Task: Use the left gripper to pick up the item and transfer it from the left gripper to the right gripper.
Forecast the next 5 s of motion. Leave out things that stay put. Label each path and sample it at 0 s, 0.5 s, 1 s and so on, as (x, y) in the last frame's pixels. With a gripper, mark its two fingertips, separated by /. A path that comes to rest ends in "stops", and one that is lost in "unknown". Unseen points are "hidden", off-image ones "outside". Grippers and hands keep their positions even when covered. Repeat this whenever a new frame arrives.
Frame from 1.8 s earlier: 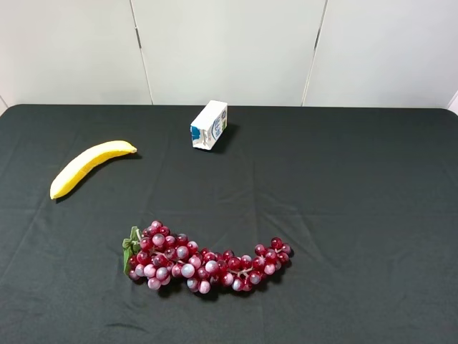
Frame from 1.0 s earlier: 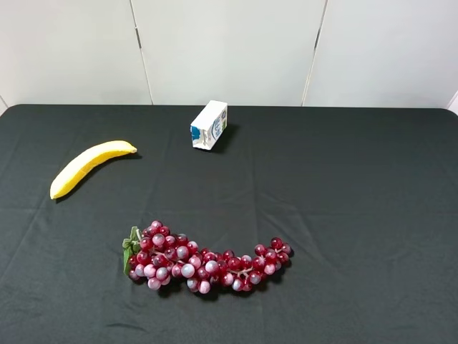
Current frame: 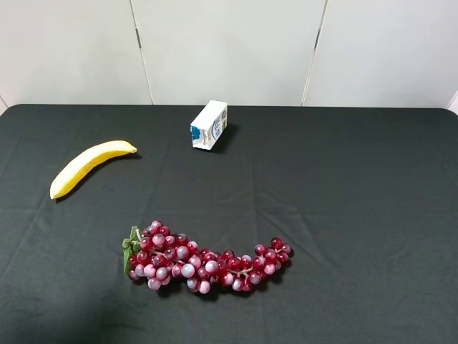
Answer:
yellow banana: (89, 162) (89, 162) (89, 162) (89, 162) (88, 161) (84, 155) (80, 142) (61, 107) (59, 80) (121, 94) (193, 151)
left gripper: outside outside (43, 190)/(4, 187) (73, 192)/(22, 186) (76, 185)/(48, 179) (72, 172)/(62, 184) (69, 160)/(59, 172) (46, 128)/(37, 142) (32, 105)/(27, 121) (78, 114)/(81, 131) (146, 158)/(138, 180)

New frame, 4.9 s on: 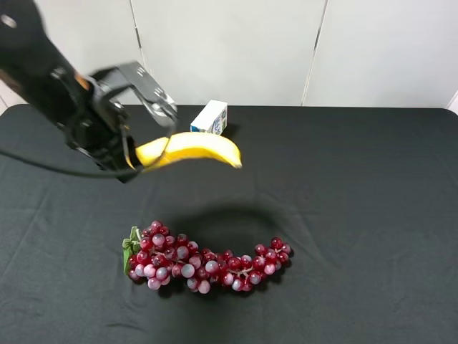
yellow banana: (185, 149) (235, 159) (260, 141) (261, 138) (261, 134) (260, 129) stops
left gripper: (139, 156)/(132, 178) (185, 168)/(173, 193) (208, 156)/(194, 183) (209, 153)/(196, 180) (211, 152)/(198, 178) (211, 152)/(198, 178) (212, 152)/(200, 178) (218, 166)/(191, 179) (191, 167)/(147, 172) outside outside
right gripper: outside (389, 138)/(440, 166) (316, 130)/(349, 153) (284, 131)/(317, 145) (264, 133)/(291, 142) (261, 138)/(277, 144) stops

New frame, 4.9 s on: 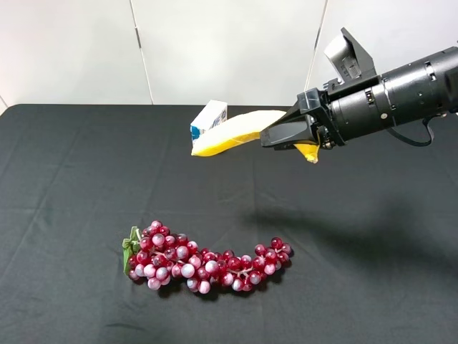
yellow banana: (256, 129) (257, 129) (258, 129) (260, 132) (265, 134) (282, 132) (320, 121) (337, 135) (330, 147) (324, 154) (322, 163)
right gripper: (261, 138)/(275, 143) (262, 138)/(276, 144) (262, 138)/(277, 144) (264, 140)/(278, 146) (268, 143)/(283, 150) (284, 140)/(299, 147) (321, 126)/(336, 134) (341, 134)/(355, 142) (335, 142)/(348, 152) (330, 150)/(342, 160) (323, 150)/(350, 171)

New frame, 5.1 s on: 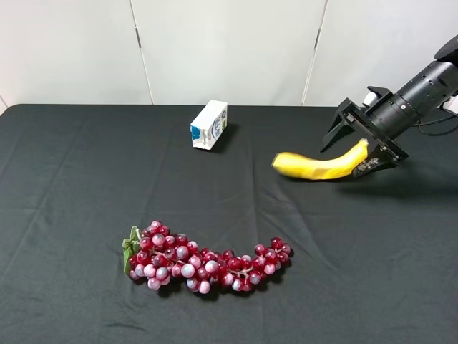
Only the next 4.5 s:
right gripper: (321, 149)/(354, 174) (321, 149)/(354, 175) (338, 110)/(377, 131) (387, 64)/(433, 78) (415, 45)/(457, 61) outside outside outside outside outside

